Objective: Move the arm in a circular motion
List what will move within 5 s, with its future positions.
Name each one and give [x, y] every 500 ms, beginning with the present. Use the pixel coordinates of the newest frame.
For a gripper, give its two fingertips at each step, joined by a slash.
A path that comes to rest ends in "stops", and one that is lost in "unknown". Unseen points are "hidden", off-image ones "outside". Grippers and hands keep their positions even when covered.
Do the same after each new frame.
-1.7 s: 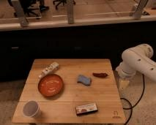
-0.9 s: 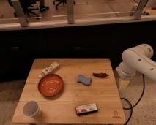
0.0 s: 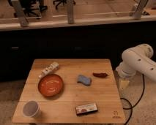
robot's right gripper: [120, 90]/[116, 72] [120, 89]/[115, 72] [113, 86]/[108, 69] [106, 86]/[101, 70] [102, 87]/[96, 70] [101, 87]/[94, 71] [99, 86]/[92, 70] [96, 86]/[89, 70] [95, 85]/[87, 70] [93, 84]/[85, 70] [92, 84]/[83, 70]

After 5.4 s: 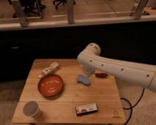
robot's right gripper: [91, 84]/[81, 70] [90, 83]/[79, 70] [87, 81]/[76, 69] [86, 80]/[74, 69] [86, 79]/[74, 69] [87, 79]/[75, 69] [85, 78]/[77, 71] [82, 74]/[80, 72] [83, 72]/[82, 72] [85, 72]/[84, 71] [89, 73]/[88, 72]

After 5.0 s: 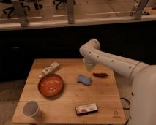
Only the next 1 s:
robot's right gripper: [89, 73]/[88, 72] [92, 73]/[92, 73] [94, 74]/[93, 74]

